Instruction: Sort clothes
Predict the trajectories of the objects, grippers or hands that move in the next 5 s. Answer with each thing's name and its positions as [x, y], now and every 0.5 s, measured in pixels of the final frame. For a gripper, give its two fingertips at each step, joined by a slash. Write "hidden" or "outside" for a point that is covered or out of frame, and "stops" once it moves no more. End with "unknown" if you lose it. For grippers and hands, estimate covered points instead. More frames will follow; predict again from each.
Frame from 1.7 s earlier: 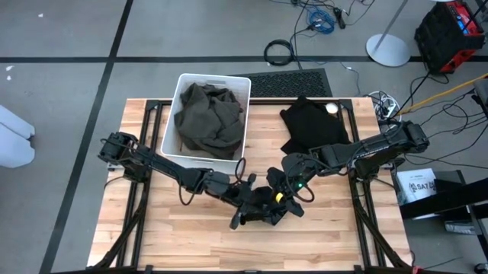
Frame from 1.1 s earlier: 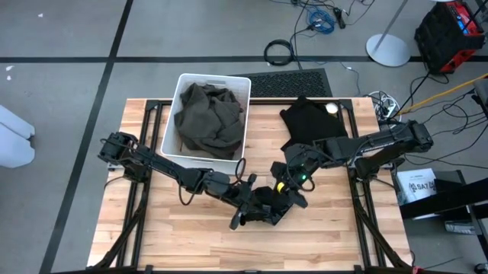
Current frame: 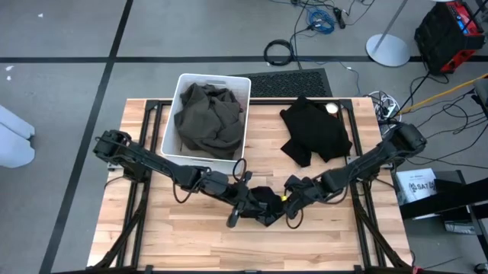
black printed underwear: [264, 206] [271, 190] [279, 174] [285, 160] [286, 154] [298, 139] [290, 173] [280, 198] [274, 210] stops
robot's left gripper: [264, 209]/[264, 209] [264, 209]/[264, 209] [262, 208]/[262, 209] [251, 157]/[252, 157] [253, 153]/[253, 153] [270, 138]/[270, 139] [279, 181]/[279, 181] [266, 237]/[266, 238] [256, 208]/[257, 208] [262, 202]/[262, 203] [262, 189]/[266, 200]
robot's right gripper: [283, 206]/[289, 199] [284, 209]/[286, 206] [290, 200]/[290, 200] [311, 147]/[311, 147] [324, 132]/[324, 132] [338, 115]/[338, 115] [316, 158]/[316, 158] [305, 219]/[305, 219] [292, 202]/[292, 202] [287, 189]/[287, 189] [289, 189]/[289, 189]

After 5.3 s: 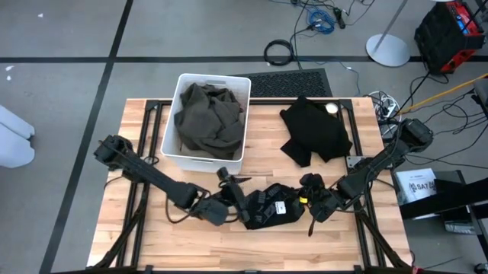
black printed underwear: [273, 207] [273, 206] [272, 206] [262, 210] [252, 214] [243, 219] [237, 223] [238, 228] stops
robot's left gripper: [253, 178]/[259, 190] [250, 179]/[255, 190] [249, 178]/[254, 190] [248, 178]/[254, 190] [245, 183]/[250, 196] [225, 209]/[229, 220] [220, 211]/[224, 222] [222, 209]/[226, 221] [227, 217]/[231, 227] [227, 210]/[233, 221] [228, 208]/[236, 224]
robot's right gripper: [289, 192]/[289, 192] [287, 200]/[292, 193] [290, 203]/[293, 200] [292, 199]/[293, 199] [263, 203]/[263, 203] [249, 209]/[249, 209] [242, 222]/[242, 222] [244, 236]/[244, 236] [244, 239]/[244, 232] [244, 243]/[245, 228] [244, 243]/[245, 228]

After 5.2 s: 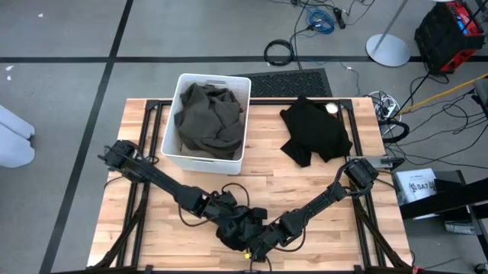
black printed underwear: [237, 230] [238, 231] [239, 231] [243, 228] [252, 221] [237, 151] [218, 99] [208, 94] [207, 98] [211, 102] [216, 107]
white plastic basket: [207, 124] [207, 124] [207, 124] [207, 124] [207, 124] [207, 124] [207, 124] [207, 124] [209, 126] [212, 130] [215, 134]
gray garment: [209, 121] [209, 121] [209, 121] [209, 121] [209, 121] [209, 121] [209, 121] [209, 123] [212, 127] [215, 132] [218, 138]
robot's left gripper: [230, 209]/[238, 224] [235, 213]/[234, 229] [234, 219]/[234, 220] [235, 220]/[235, 221] [243, 216]/[243, 217] [233, 152]/[233, 153] [200, 94]/[201, 94] [195, 91]/[196, 91] [200, 113]/[200, 114] [202, 111]/[205, 115] [197, 99]/[202, 106]
robot's right gripper: [244, 243]/[245, 228] [243, 242]/[244, 228] [245, 241]/[246, 227] [261, 236]/[263, 220] [282, 225]/[286, 208] [285, 220]/[289, 204] [290, 211]/[296, 196] [290, 206]/[297, 191] stops

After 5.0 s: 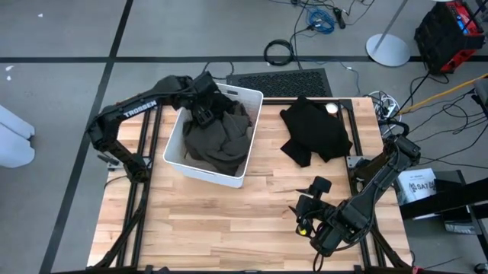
black printed underwear: [216, 107] [215, 107] [214, 108] [213, 108] [212, 108] [210, 108] [209, 108] [209, 108] [200, 107] [191, 106] [191, 106]
white plastic basket: [215, 134] [215, 134] [215, 134] [215, 134] [215, 134] [215, 134] [215, 134] [215, 134] [208, 132] [201, 131] [201, 131]
gray garment: [218, 138] [218, 138] [218, 138] [218, 138] [218, 138] [218, 138] [218, 138] [218, 138] [212, 136] [206, 135] [206, 135]
robot's left gripper: [197, 99]/[202, 106] [196, 95]/[201, 102] [204, 92]/[210, 99] [206, 102]/[210, 106] [207, 100]/[210, 104] [204, 96]/[207, 100] [218, 136]/[219, 142] [218, 173]/[220, 179] [219, 173]/[220, 180] [225, 177]/[226, 183] [251, 187]/[251, 193]
robot's right gripper: [290, 205]/[296, 190] [288, 201]/[295, 187] [287, 200]/[295, 186] [287, 201]/[295, 187] [288, 201]/[295, 187] [297, 179]/[307, 167] [275, 142]/[280, 135] [262, 120]/[262, 120] [256, 114]/[256, 114] [305, 143]/[305, 143] [312, 156]/[316, 152]

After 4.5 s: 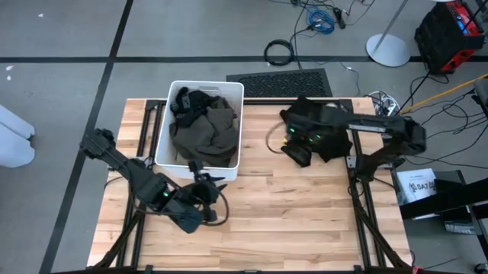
black shirt: [314, 132] [314, 132] [313, 133] [313, 134] [298, 182] [290, 195] [287, 185] stops
robot's left gripper: [225, 177]/[226, 183] [251, 187]/[251, 193] [259, 182]/[259, 188] [258, 180]/[259, 186] [258, 183]/[258, 189] [262, 204]/[260, 210] [270, 206]/[269, 213] [274, 201]/[274, 209] [273, 195]/[273, 212] [266, 185]/[268, 201] [273, 191]/[275, 208]
robot's right gripper: [305, 143]/[305, 143] [312, 156]/[316, 152] [322, 151]/[327, 144] [320, 158]/[320, 158] [309, 181]/[309, 181] [303, 165]/[303, 165] [305, 151]/[305, 151] stops

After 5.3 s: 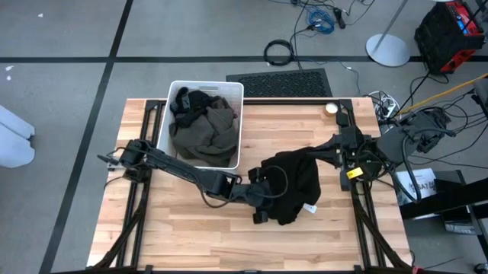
black shirt: [291, 184] [291, 186] [288, 189] [275, 186] [271, 170] [271, 166] [270, 161] [269, 160] [269, 159] [279, 139] [292, 113]
robot's left gripper: [275, 187]/[277, 203] [280, 210]/[280, 210] [293, 210]/[293, 210] [292, 164]/[292, 164] [282, 130]/[282, 130] [280, 119]/[280, 119] [277, 112]/[277, 113] [276, 112]/[276, 112] [276, 113]/[276, 113] [272, 104]/[272, 105] [248, 72]/[248, 72]
robot's right gripper: [307, 154]/[307, 154] [310, 141]/[311, 139] [310, 140]/[317, 127] [315, 143]/[320, 128] [301, 186]/[305, 170] [280, 221]/[285, 206] [279, 223]/[283, 213] [280, 209]/[286, 201] [282, 193]/[283, 192] [302, 172]/[302, 172] [346, 95]/[346, 95]

